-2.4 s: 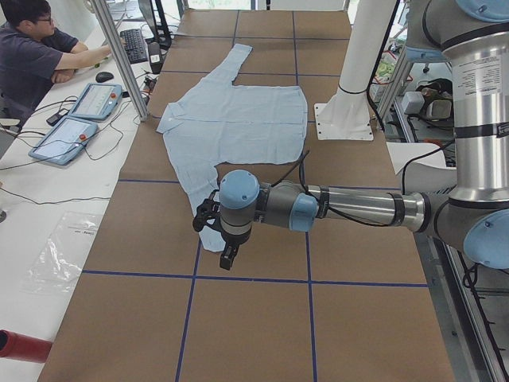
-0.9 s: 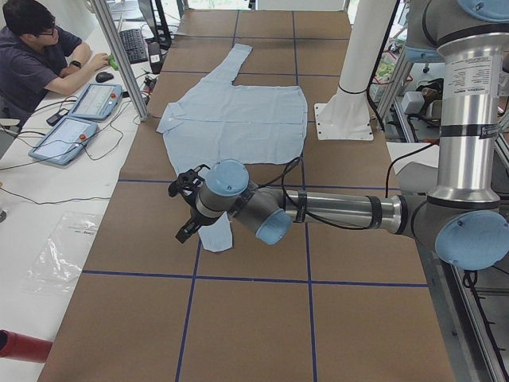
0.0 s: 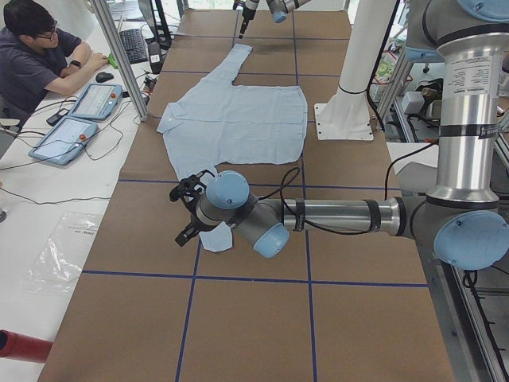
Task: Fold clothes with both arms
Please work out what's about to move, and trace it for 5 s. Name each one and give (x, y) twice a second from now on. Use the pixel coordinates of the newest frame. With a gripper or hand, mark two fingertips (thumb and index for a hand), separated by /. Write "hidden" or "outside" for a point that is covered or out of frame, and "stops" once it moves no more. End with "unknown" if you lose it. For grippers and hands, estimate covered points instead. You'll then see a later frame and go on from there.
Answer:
hand on the left: (105, 56)/(109, 58) (94, 52)/(94, 51) (83, 47)/(79, 45) (71, 43)/(64, 38) (60, 39)/(54, 34) (48, 35)/(45, 30) (39, 30)/(33, 27) (28, 29)/(19, 25) (19, 34)/(13, 33) (24, 45)/(21, 49) (24, 46)/(21, 50)
hand on the right: (62, 72)/(60, 76) (65, 61)/(66, 65) (68, 51)/(72, 54) (71, 40)/(78, 43) (70, 52)/(74, 56) (68, 66)/(68, 72) (66, 72)/(64, 78) stops
robot's right gripper: (240, 39)/(243, 34) (243, 47)/(246, 43) (242, 49)/(243, 47) (241, 48)/(241, 48) (238, 45)/(238, 45) (226, 45)/(226, 45) (213, 64)/(213, 64) (217, 86)/(217, 86) (223, 106)/(223, 106) (224, 114)/(224, 114) (223, 119)/(222, 117)

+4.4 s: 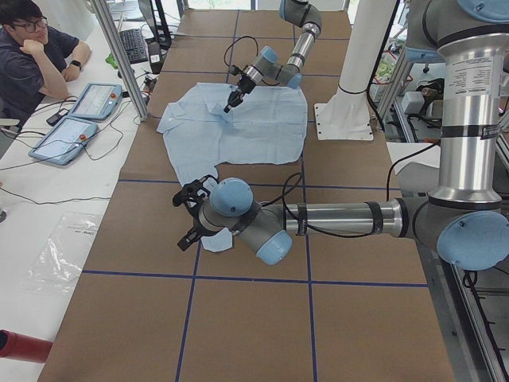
robot's left gripper: (186, 243)/(208, 224) (186, 245)/(208, 225) (186, 245)/(208, 225) (184, 237)/(205, 218) (200, 239)/(213, 215) (211, 242)/(217, 219) (220, 240)/(223, 223) (224, 243)/(227, 226) (225, 246)/(228, 231) stops
robot's right gripper: (224, 113)/(224, 113) (223, 118)/(222, 117) (218, 117)/(218, 109) (203, 84)/(205, 75) (207, 45)/(206, 36) (217, 31)/(215, 23) stops

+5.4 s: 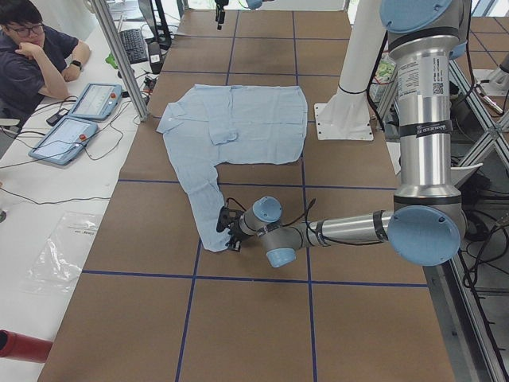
light blue shirt: (226, 138) (227, 136) (228, 134) (230, 132) (232, 129) stops
hand on the left: (18, 46)/(14, 51) (19, 46)/(15, 51) (19, 46)/(15, 51) (19, 46)/(15, 51) (20, 46)/(16, 51) (20, 46)/(16, 51) (20, 46)/(16, 51) (20, 46)/(16, 51) (21, 46)/(18, 51) (25, 45)/(23, 49) (28, 44)/(26, 49)
robot's left gripper: (228, 245)/(230, 234) (226, 238)/(226, 238) (217, 201)/(217, 201) (207, 146)/(207, 146) (209, 92)/(209, 92) (219, 84)/(219, 84) (235, 95)/(235, 93) (242, 107)/(246, 92) (238, 118)/(244, 103) (246, 133)/(252, 117) (255, 162)/(260, 146)
robot's right gripper: (219, 30)/(217, 23) (219, 30)/(217, 23) (219, 30)/(217, 23) (219, 30)/(217, 23) (219, 31)/(217, 23) (219, 31)/(217, 23) (219, 31)/(217, 23) (220, 33)/(218, 25) (230, 48)/(230, 41) (256, 69)/(257, 62) (269, 73)/(271, 66)

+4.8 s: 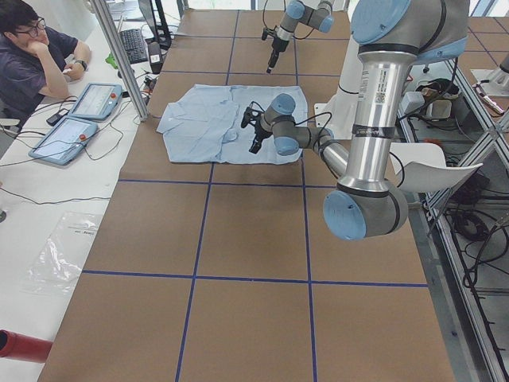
robot's left gripper: (251, 152)/(256, 136) (269, 169)/(271, 153) (285, 167)/(285, 152) (285, 163)/(285, 155) (286, 163)/(286, 156) (289, 164)/(290, 157) (291, 163)/(291, 158) (291, 160)/(291, 160) (291, 158)/(291, 158) stops
robot's right gripper: (268, 73)/(269, 66) (270, 74)/(271, 66) (270, 74)/(271, 66) (270, 74)/(271, 67) (270, 75)/(271, 67) (270, 76)/(271, 68) (270, 77)/(271, 69) (271, 78)/(272, 71) (276, 82)/(277, 75) (286, 88)/(286, 82) (293, 90)/(294, 85)

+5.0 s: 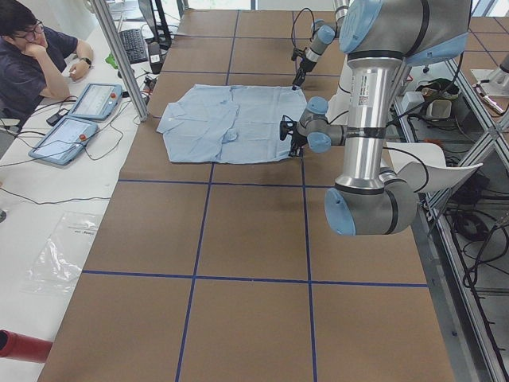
light blue shirt: (235, 126) (235, 126) (235, 126) (235, 126) (235, 126) (238, 123) (242, 119) (246, 116) (256, 119) (251, 122) (242, 125)
robot's left gripper: (290, 156)/(290, 156) (289, 156)/(289, 156) (289, 156)/(289, 156) (289, 156)/(289, 156) (289, 156)/(289, 156) (289, 154)/(289, 154) (291, 150)/(291, 150) (309, 125)/(309, 125) (318, 104)/(318, 104) (283, 104)/(283, 104) (250, 109)/(250, 109)
robot's right gripper: (293, 90)/(293, 85) (297, 91)/(297, 86) (299, 91)/(298, 87) (298, 90)/(298, 87) (298, 90)/(298, 87) (297, 88)/(297, 88) (297, 82)/(297, 82) (310, 57)/(310, 57) (311, 48)/(311, 48) (290, 40)/(290, 40) (263, 51)/(263, 51)

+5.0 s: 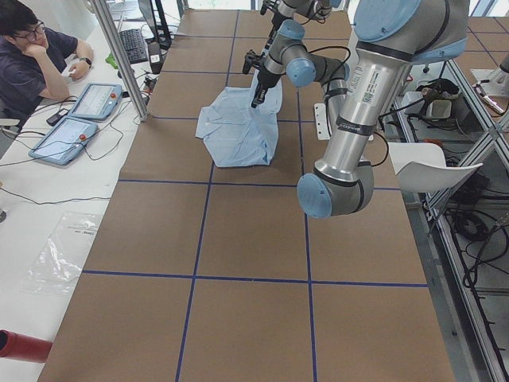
robot's left gripper: (252, 108)/(252, 108) (223, 128)/(223, 128) (207, 151)/(207, 151) (204, 157)/(204, 157) (203, 155)/(204, 154) (208, 152)/(214, 139) (226, 160)/(232, 145) (243, 164)/(247, 149) (253, 164)/(256, 153) (260, 165)/(262, 156) (261, 161)/(261, 161)
robot's right gripper: (265, 50)/(265, 50) (240, 70)/(240, 70) (230, 83)/(230, 83) (229, 85)/(229, 85) (228, 84)/(228, 83) (227, 80)/(230, 72) (230, 76)/(233, 67) stops

